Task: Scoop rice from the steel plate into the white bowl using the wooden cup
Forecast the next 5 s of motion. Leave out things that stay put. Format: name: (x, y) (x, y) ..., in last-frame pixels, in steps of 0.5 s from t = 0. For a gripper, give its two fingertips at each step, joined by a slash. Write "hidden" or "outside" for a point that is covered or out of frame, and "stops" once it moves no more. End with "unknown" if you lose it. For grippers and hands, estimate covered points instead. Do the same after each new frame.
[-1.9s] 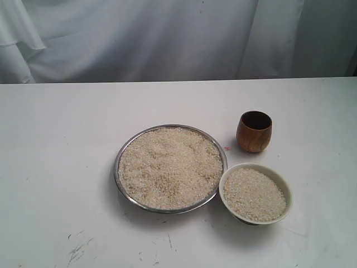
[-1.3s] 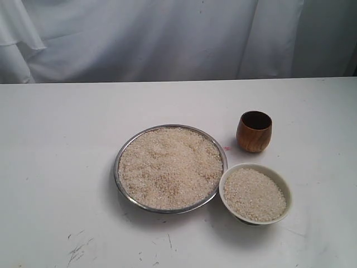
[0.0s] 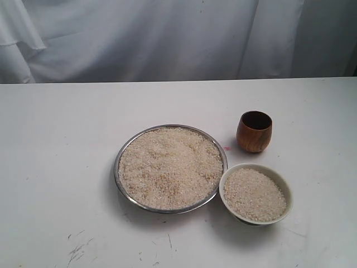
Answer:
robot's right gripper: outside outside (354, 85)/(354, 85) (356, 81)/(356, 81) (302, 94)/(302, 94) (311, 90)/(311, 90) (304, 127)/(304, 126) (295, 123)/(322, 117) (292, 125)/(320, 116) (280, 139)/(303, 116) (270, 151)/(290, 127)

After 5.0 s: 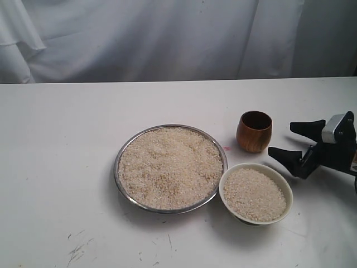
wooden cup: (254, 131) (254, 131) (254, 131) (254, 131) (254, 131) (253, 130) (251, 127) (249, 116) (258, 89) (266, 74) (242, 85)
robot's right gripper: (270, 151)/(290, 127) (252, 155)/(270, 130) (242, 150)/(261, 126) (237, 149)/(257, 128) (236, 145)/(256, 127) (235, 142)/(256, 125) (225, 140)/(249, 123) (228, 132)/(247, 122) (235, 95)/(257, 86) (239, 83)/(268, 76) (216, 105)/(246, 92)

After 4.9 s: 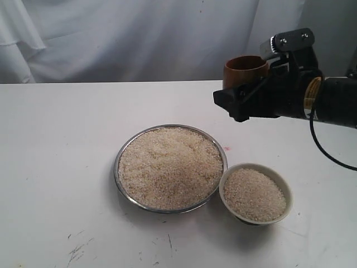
wooden cup: (245, 80) (226, 104) (211, 112) (199, 114) (191, 120) (186, 127) hidden hidden (200, 127) hidden hidden
robot's right gripper: (218, 96)/(248, 85) (211, 125)/(238, 98) (209, 134)/(228, 100) (198, 135)/(211, 100) (200, 141)/(202, 104) (201, 142)/(196, 106) (218, 144)/(210, 108) (219, 142)/(202, 111) (223, 136)/(204, 107) (223, 137)/(205, 108) (225, 136)/(207, 106)

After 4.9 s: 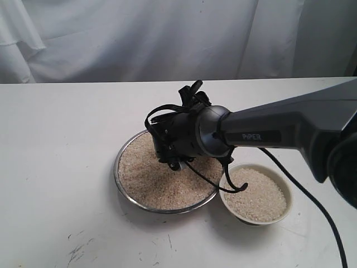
wooden cup: hidden hidden (206, 134) hidden hidden hidden hidden (182, 157) (173, 154) (172, 150) (174, 147)
robot's right gripper: (225, 136)/(207, 106) (225, 141)/(208, 111) (226, 147)/(208, 118) (212, 153)/(193, 125) (208, 160)/(191, 131) (202, 164)/(186, 134) (199, 165)/(187, 134) (192, 170)/(183, 138) (182, 175)/(175, 142) (180, 172)/(181, 140) (178, 171)/(181, 141)

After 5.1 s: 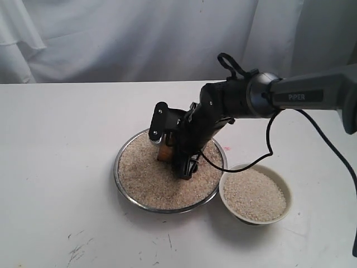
wooden cup: (174, 147) (175, 147) (176, 147) (180, 138) (185, 131) (210, 108) (251, 131) (278, 146) (284, 149) (286, 155) (287, 161)
robot's right gripper: (177, 171)/(182, 141) (176, 171)/(183, 143) (178, 171)/(185, 143) (180, 162)/(187, 133) (183, 160)/(190, 128) (201, 139)/(214, 108) (243, 144)/(259, 109) (282, 176)/(297, 137) (285, 174)/(297, 134) (290, 189)/(297, 147) (291, 189)/(298, 147)

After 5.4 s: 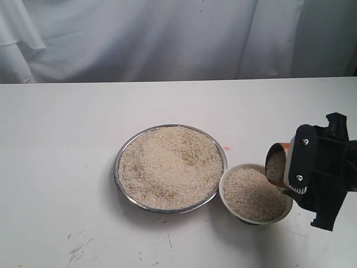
wooden cup: (288, 166) (292, 171) (290, 174) (289, 175) (289, 175) (292, 174) (292, 173) (288, 173) (286, 169) (282, 165) (280, 164)
robot's right gripper: (291, 190)/(298, 148) (295, 197)/(299, 153) (300, 195)/(301, 152) (297, 195)/(294, 151) (299, 194)/(296, 150) (305, 193)/(301, 149) (306, 187)/(299, 143) (298, 189)/(287, 147) (299, 184)/(283, 143) (298, 179)/(279, 140) (299, 175)/(276, 138)

